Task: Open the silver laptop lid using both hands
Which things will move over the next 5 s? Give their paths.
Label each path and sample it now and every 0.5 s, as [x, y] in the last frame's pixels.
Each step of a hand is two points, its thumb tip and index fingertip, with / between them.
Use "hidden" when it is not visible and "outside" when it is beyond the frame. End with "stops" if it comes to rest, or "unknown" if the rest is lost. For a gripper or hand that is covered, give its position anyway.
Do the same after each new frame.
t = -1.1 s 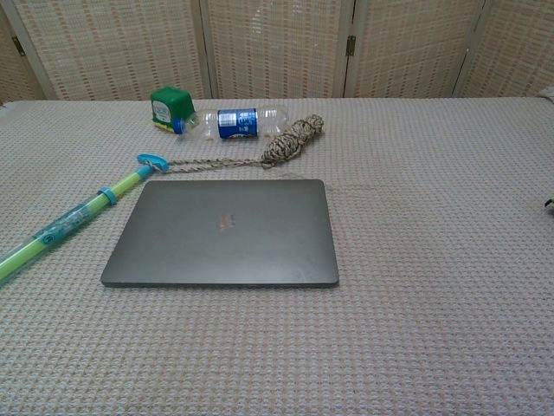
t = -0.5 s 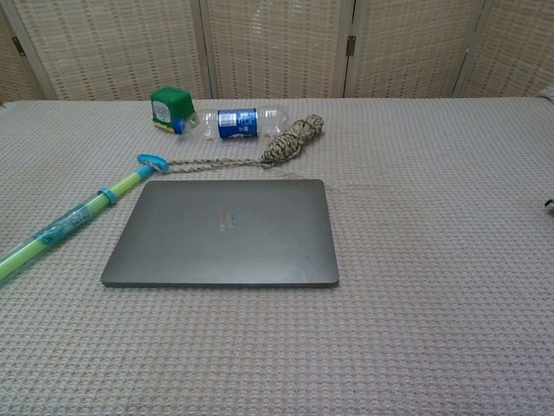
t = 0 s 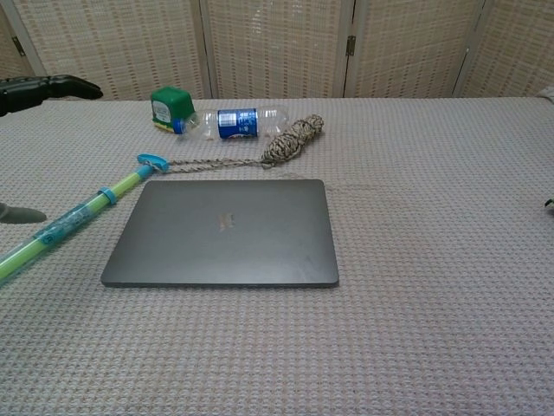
silver laptop: [226, 231] [226, 231] [226, 231] [226, 231] [226, 231] [226, 226] [227, 213] [228, 201] [231, 196] [231, 196] [233, 192]
green and blue water squirter: [74, 219] [74, 219] [74, 219] [74, 219] [74, 219] [74, 219] [74, 219] [77, 215] [80, 211] stops
left robot hand: [45, 218]/[102, 94] [169, 264]/[237, 161] [223, 288]/[288, 197] [221, 292]/[279, 202] [221, 291]/[275, 204] [225, 279]/[273, 201] [225, 242]/[267, 186] [221, 179]/[260, 127] [227, 154]/[266, 102] [227, 153]/[268, 101] [234, 148]/[274, 98]
right robot hand: outside outside outside outside outside outside outside [533, 225]/[493, 172] [429, 254]/[362, 215] [341, 225]/[297, 210] [323, 238]/[277, 231]

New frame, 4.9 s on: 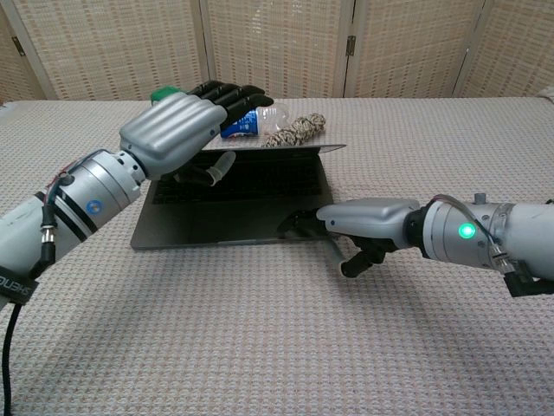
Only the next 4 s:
silver laptop: [234, 194] [232, 181] [231, 159] [229, 144] [227, 139] stops
beige braided rope bundle: [289, 136] [288, 131] [287, 129] stops
left robot hand: [233, 153]/[274, 102] [239, 130]/[274, 79] [233, 86]/[260, 38] [201, 66]/[218, 17] [169, 75]/[174, 19] [141, 77]/[140, 21] [113, 84]/[114, 24] [64, 90]/[67, 23] outside
right robot hand: [324, 237]/[278, 231] [319, 242]/[274, 232] [317, 237]/[272, 230] [316, 233]/[272, 226] [314, 230]/[271, 225] [315, 225]/[272, 219] [335, 204]/[286, 193] [396, 148]/[335, 132] outside

